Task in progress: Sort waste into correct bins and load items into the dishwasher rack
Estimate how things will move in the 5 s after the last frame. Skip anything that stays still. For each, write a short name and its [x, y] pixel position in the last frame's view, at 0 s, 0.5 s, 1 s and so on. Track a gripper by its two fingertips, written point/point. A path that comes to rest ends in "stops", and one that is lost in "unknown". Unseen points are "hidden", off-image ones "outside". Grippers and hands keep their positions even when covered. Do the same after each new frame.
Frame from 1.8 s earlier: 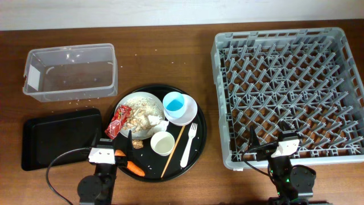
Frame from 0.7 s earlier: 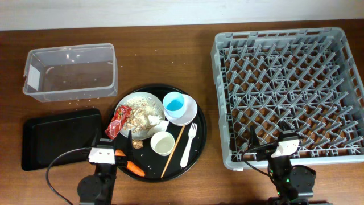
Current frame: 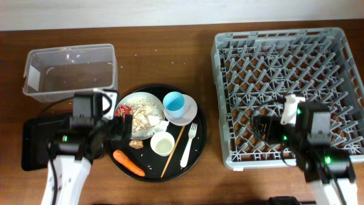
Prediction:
red wrapper: [118, 121] [118, 121] [118, 121] [118, 121] hidden hidden [107, 83] hidden hidden [102, 75] hidden
crumpled white napkin: [157, 124] [157, 124] [157, 124] [157, 124] [157, 124] [157, 124] [152, 118] [139, 102] [114, 88] [90, 82] [90, 82]
blue cup: [174, 104] [174, 104] [174, 104] [174, 104] [174, 104] [174, 104] [174, 104] [174, 104] [174, 104] [174, 104] [195, 92]
robot's left gripper: [99, 120]/[129, 122] [118, 124]/[133, 125] [117, 111]/[122, 112] [111, 118]/[124, 120] [118, 122]/[119, 122] [92, 68]/[92, 68] [144, 105]/[155, 105] [152, 120]/[152, 120] [86, 61]/[86, 61] [160, 95]/[171, 95] [176, 76]/[176, 76]
robot's right gripper: [255, 118]/[284, 121] [252, 120]/[280, 122] [252, 120]/[280, 122] [252, 119]/[280, 122] [252, 119]/[280, 122] [252, 120]/[280, 122] [252, 120]/[280, 123] [252, 121]/[280, 124] [252, 121]/[280, 124] [252, 122]/[280, 125] [243, 103]/[270, 97]

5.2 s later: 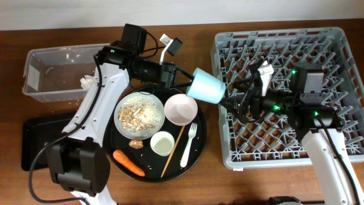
blue cup: [206, 87] [208, 89] [220, 93] [320, 120] [338, 124] [337, 124] [337, 124] [337, 124] [337, 124] hidden [337, 124]
white cup: [163, 143] [163, 143] [163, 143] [163, 143] [163, 143] [163, 140] [206, 87] [217, 92] [320, 103] [313, 112] [313, 112]
pink bowl: [181, 109] [181, 109] [181, 109] [181, 109] [181, 109] [181, 109] [181, 109] [181, 109] [181, 109] [181, 109] [191, 105]
robot's left gripper: [198, 81]/[198, 81] [200, 81]/[200, 81] [186, 89]/[193, 91] [108, 90]/[123, 89] [129, 105]/[146, 105] [153, 141]/[153, 141] [193, 83]/[193, 83] [171, 90]/[184, 92] [122, 100]/[144, 98] [104, 109]/[132, 103] [97, 110]/[125, 103]
robot's right gripper: [220, 101]/[233, 85] [219, 108]/[222, 90] [223, 102]/[231, 97] [342, 125]/[353, 138] [273, 101]/[298, 111] [266, 108]/[293, 113] [226, 94]/[233, 77] [222, 95]/[228, 90] [319, 106]/[331, 111] [199, 93]/[221, 84] [196, 104]/[200, 103]

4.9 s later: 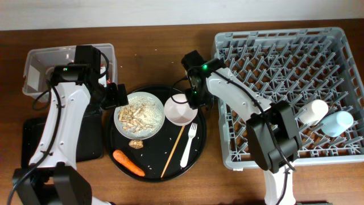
pink bowl: [181, 109] [234, 90] [287, 70] [299, 62] [286, 61] stops
grey plate: [139, 116] [140, 116] [140, 116] [140, 116] [140, 116] [141, 115] [141, 115] [140, 116] [128, 115] [98, 113] [87, 119]
rice and food scraps: [139, 116] [139, 116] [139, 116] [139, 116] [139, 116] [140, 115] [140, 115] [140, 116] [128, 115] [98, 113] [80, 127]
white plastic fork: [189, 145] [190, 145] [190, 146] [191, 146] [191, 146] [190, 148] [190, 148] [190, 148] [190, 145] [189, 139] [189, 137]
wooden chopstick: [175, 148] [174, 147] [174, 147] [174, 146] [174, 146] [173, 148] [173, 148] [173, 148] [174, 146] [174, 142] [174, 141]
robot's left gripper: [97, 110]/[125, 103] [97, 110]/[125, 102] [96, 110]/[125, 103] [97, 110]/[125, 102] [149, 109]/[175, 110] [166, 113]/[187, 112] [160, 120]/[180, 120] [161, 120]/[176, 122] [158, 118]/[158, 118] [130, 106]/[130, 106] [104, 107]/[104, 107]
robot's right gripper: [194, 105]/[202, 102] [218, 70]/[219, 70] [325, 60]/[325, 60] [280, 65]/[308, 65] [256, 86]/[286, 90] [256, 86]/[286, 91] [256, 86]/[286, 91] [256, 86]/[286, 91] [256, 88]/[286, 92] stops

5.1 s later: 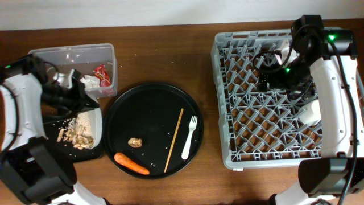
grey plate: [85, 121] [79, 112] [92, 107] [136, 107] [163, 115] hidden hidden [245, 72] stops
white plastic fork: [189, 137] [189, 137] [189, 137] [189, 137] [189, 137] [189, 138] [189, 139] [189, 139] [189, 139] [190, 139] [209, 130]
robot's left gripper: [100, 106]/[100, 106] [74, 103]/[74, 103] [67, 105]/[67, 105] [165, 102]/[165, 102] [95, 102]/[122, 97] [63, 117]/[92, 103] [63, 117]/[92, 103] [63, 117]/[92, 103] [99, 108]/[128, 103] [88, 112]/[118, 106] [88, 112]/[118, 106]
robot's right gripper: [258, 90]/[288, 94] [259, 91]/[289, 95] [260, 92]/[291, 96] [260, 94]/[291, 97] [215, 87]/[242, 82] [182, 115]/[187, 114] [303, 45]/[303, 45] [225, 69]/[246, 66] [240, 93]/[270, 96] [181, 137]/[199, 136] [202, 124]/[203, 124]

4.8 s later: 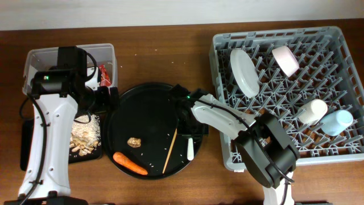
white plastic fork: [191, 138] [237, 117] [231, 113] stops
wooden chopstick: [173, 142] [173, 142] [173, 142] [185, 137] [204, 130] [224, 123] [231, 120] stops
brown food lump: [134, 142] [134, 142] [134, 142] [135, 145] [136, 148] [137, 152] [118, 154] [87, 155] [62, 155] stops
orange carrot: [130, 163] [130, 163] [130, 163] [132, 166] [135, 170] [138, 175] [138, 176] [135, 174] [133, 173] [132, 170] [121, 155]
round black tray: [152, 131] [152, 131] [152, 131] [152, 132] [152, 134] [151, 136] [152, 137] [152, 137] [153, 137] [152, 137] [148, 138]
robot's left gripper: [88, 112]/[118, 106] [88, 112]/[118, 106] [88, 112]/[118, 106] [88, 111]/[118, 105] [88, 111]/[118, 105] [107, 133]/[136, 122] [135, 160]/[144, 152] [59, 142]/[62, 137] [76, 149]/[93, 128] [131, 181]/[152, 162] [125, 160]/[129, 156]
robot's right gripper: [190, 137]/[192, 137] [236, 112]/[238, 112] [168, 126]/[187, 125] [175, 137]/[175, 137] [232, 110]/[233, 110] [262, 93]/[284, 94] [270, 93]/[292, 95] stops

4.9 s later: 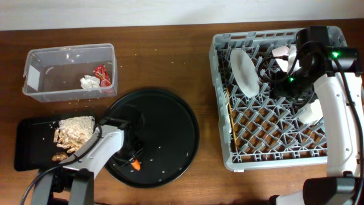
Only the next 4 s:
orange carrot: [128, 156] [94, 151] [60, 147] [55, 146] stops
robot's left gripper: [130, 163]/[136, 158] [58, 136]/[62, 131] [53, 153]/[63, 137] [94, 111]/[127, 108] [84, 147]/[117, 139] [84, 147]/[117, 139] [84, 147]/[117, 139] [95, 130]/[126, 130] [95, 130]/[126, 130]
robot's right gripper: [270, 94]/[292, 97] [270, 94]/[292, 97] [270, 94]/[292, 97] [255, 93]/[284, 94] [261, 122]/[291, 124] [263, 121]/[294, 121] [262, 123]/[292, 124] stops

